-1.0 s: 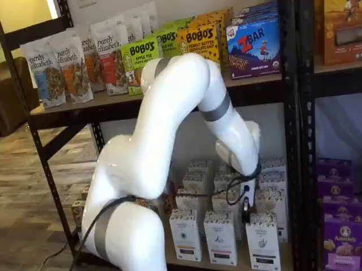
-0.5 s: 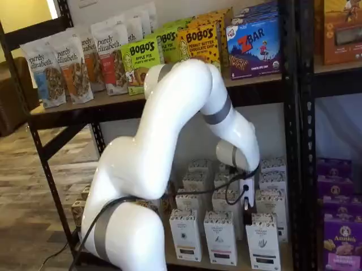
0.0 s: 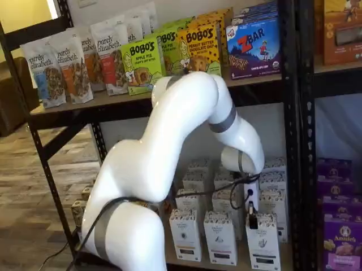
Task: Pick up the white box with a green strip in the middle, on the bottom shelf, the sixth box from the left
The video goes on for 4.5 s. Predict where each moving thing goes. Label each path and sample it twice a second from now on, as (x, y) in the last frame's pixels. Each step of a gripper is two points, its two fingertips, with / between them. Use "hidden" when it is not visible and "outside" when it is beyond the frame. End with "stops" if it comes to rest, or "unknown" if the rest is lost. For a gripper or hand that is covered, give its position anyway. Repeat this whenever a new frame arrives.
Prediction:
white box with green strip: (263, 242) (263, 242) (263, 242) (263, 242) (263, 242) (261, 243) (259, 244) (251, 244) (237, 240) (223, 232)
gripper: (253, 225)/(254, 207) (256, 230)/(257, 213) (257, 236)/(258, 219) (257, 235)/(257, 221) (257, 235)/(258, 222) (257, 234)/(258, 225) (254, 235)/(254, 226) (245, 235)/(246, 225) (229, 232)/(231, 221) (215, 224)/(217, 213)

